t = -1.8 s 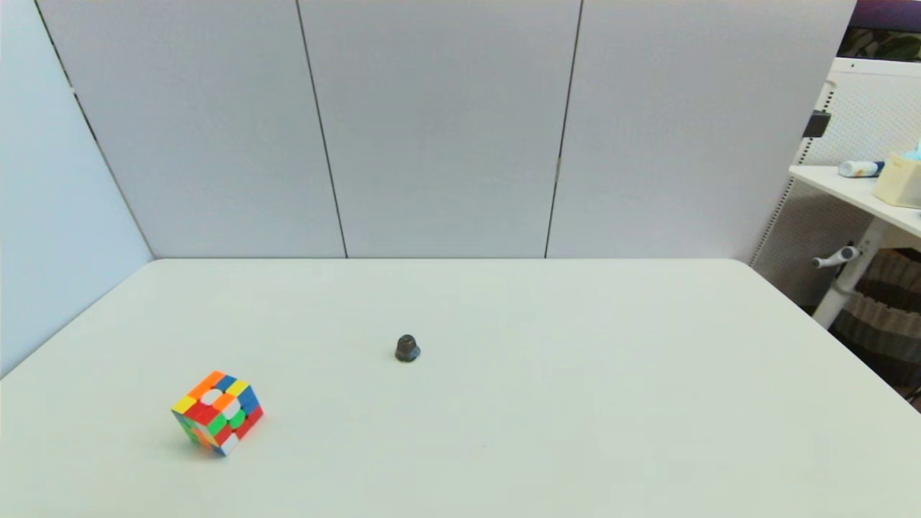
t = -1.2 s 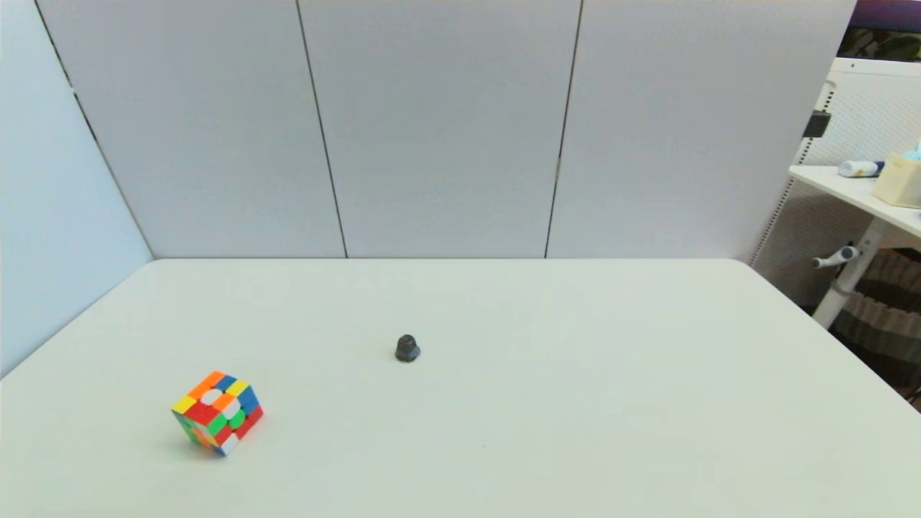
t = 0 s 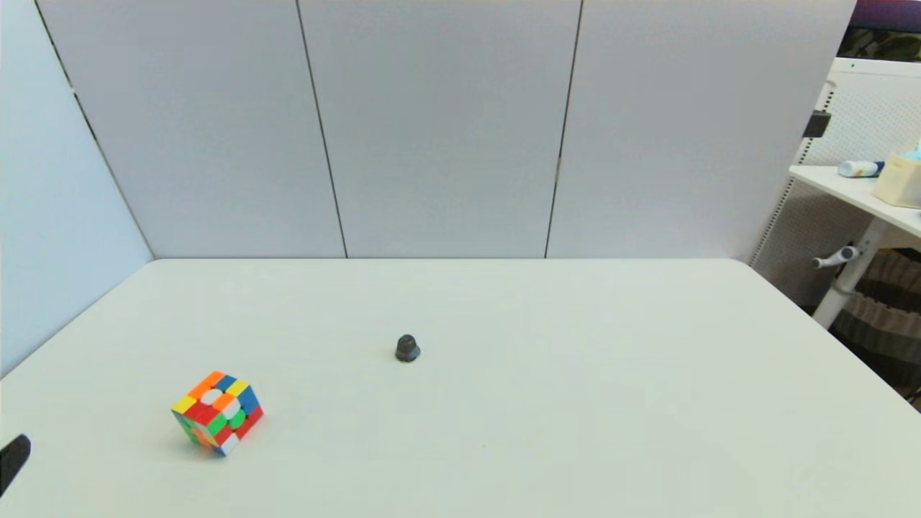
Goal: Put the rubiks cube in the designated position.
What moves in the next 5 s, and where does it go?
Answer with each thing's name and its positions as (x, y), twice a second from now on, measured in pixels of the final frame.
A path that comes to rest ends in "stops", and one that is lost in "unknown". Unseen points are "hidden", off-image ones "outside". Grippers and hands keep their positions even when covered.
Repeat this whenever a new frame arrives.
multicolored Rubik's cube: (217, 413) (217, 413) (217, 413) (217, 413) (217, 413) (217, 413) (217, 413) (217, 413) (217, 413) (217, 413) (222, 395)
robot's left gripper: outside outside (65, 254) (103, 311) (151, 359) (182, 376) (202, 389) (213, 404) (222, 408) (221, 413) (223, 405)

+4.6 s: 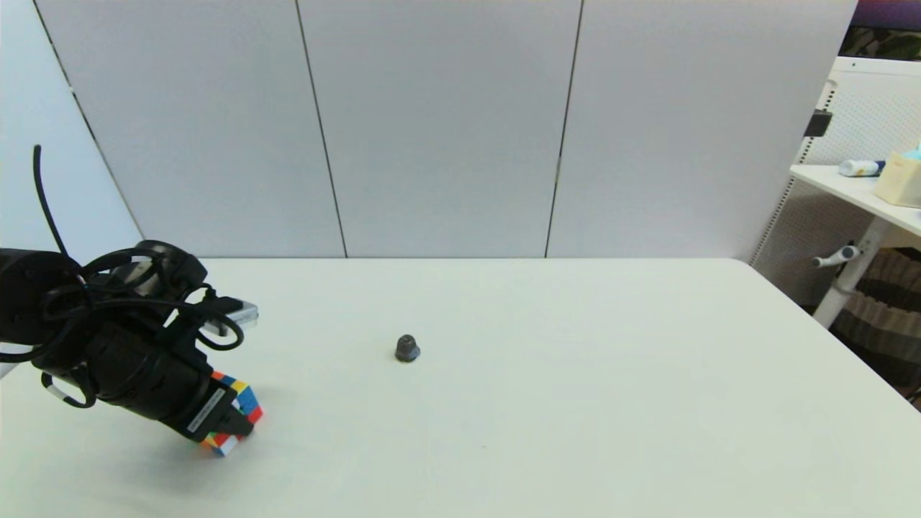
multicolored Rubik's cube: (217, 413) (223, 390) (285, 326) (347, 275) (385, 287) (394, 294) stops
robot's left gripper: (221, 414) (226, 395) (266, 304) (350, 271) (384, 290) (394, 289) (392, 267) (313, 153) (107, 179) outside outside

